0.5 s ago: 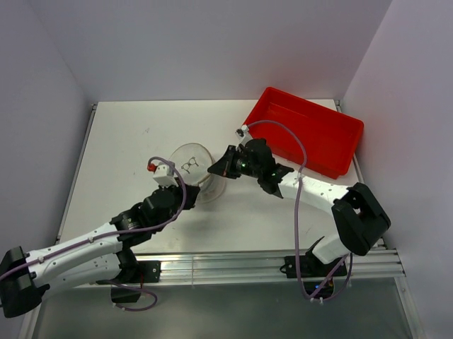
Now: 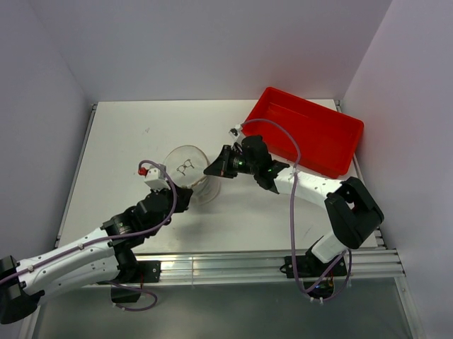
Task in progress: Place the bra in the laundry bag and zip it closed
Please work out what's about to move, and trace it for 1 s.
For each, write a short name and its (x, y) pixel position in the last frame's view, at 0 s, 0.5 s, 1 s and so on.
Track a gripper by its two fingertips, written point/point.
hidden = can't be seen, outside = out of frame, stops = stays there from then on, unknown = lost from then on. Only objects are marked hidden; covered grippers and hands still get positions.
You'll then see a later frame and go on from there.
robot's left gripper: (189, 190)/(190, 189) (169, 169)/(193, 167) (152, 167)/(177, 165)
robot's right gripper: (206, 170)/(207, 170) (213, 158)/(230, 161) (256, 146)/(276, 145)

